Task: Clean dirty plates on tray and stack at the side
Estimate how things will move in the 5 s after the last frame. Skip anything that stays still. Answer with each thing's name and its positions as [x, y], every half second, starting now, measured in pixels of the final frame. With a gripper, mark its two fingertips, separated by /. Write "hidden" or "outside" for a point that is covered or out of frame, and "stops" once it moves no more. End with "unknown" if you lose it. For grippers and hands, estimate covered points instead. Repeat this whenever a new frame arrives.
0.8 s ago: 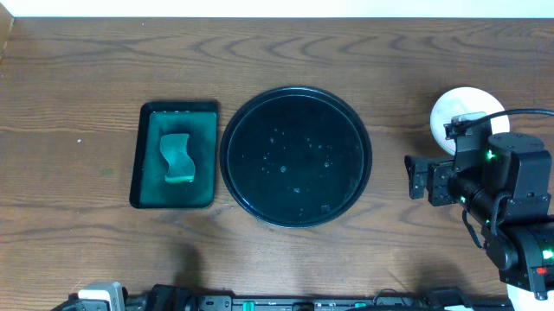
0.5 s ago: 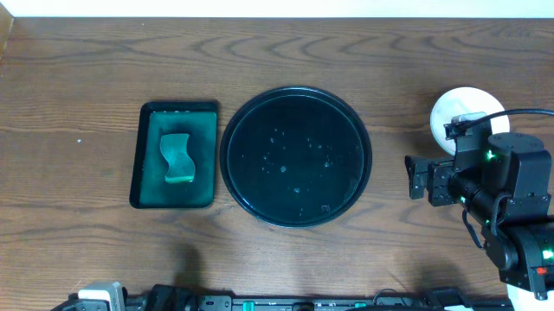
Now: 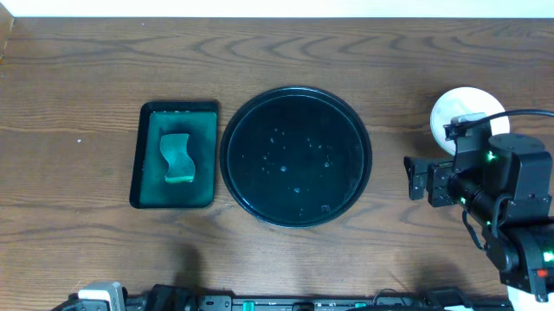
robot's left gripper: [129, 283]/[175, 286] [129, 283]/[175, 286] [129, 283]/[175, 286] [129, 283]/[175, 286] [129, 283]/[175, 286] [129, 283]/[175, 286] [129, 283]/[175, 286] [129, 283]/[175, 286] [129, 283]/[175, 286] [109, 249]/[159, 253] [115, 187]/[168, 193]
robot's right gripper: [406, 159]/[459, 151] [413, 178]/[468, 169] [401, 182]/[448, 176] [393, 179]/[437, 173] [399, 178]/[442, 175] [398, 180]/[444, 174] stops

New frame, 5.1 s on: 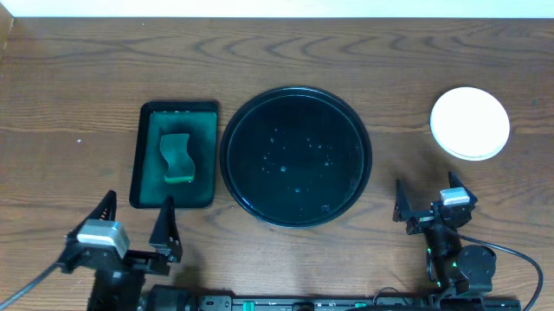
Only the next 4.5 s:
robot's left gripper: [118, 188]/[170, 193] [136, 184]/[180, 185] [159, 175]/[197, 176] [163, 176]/[201, 177] stops

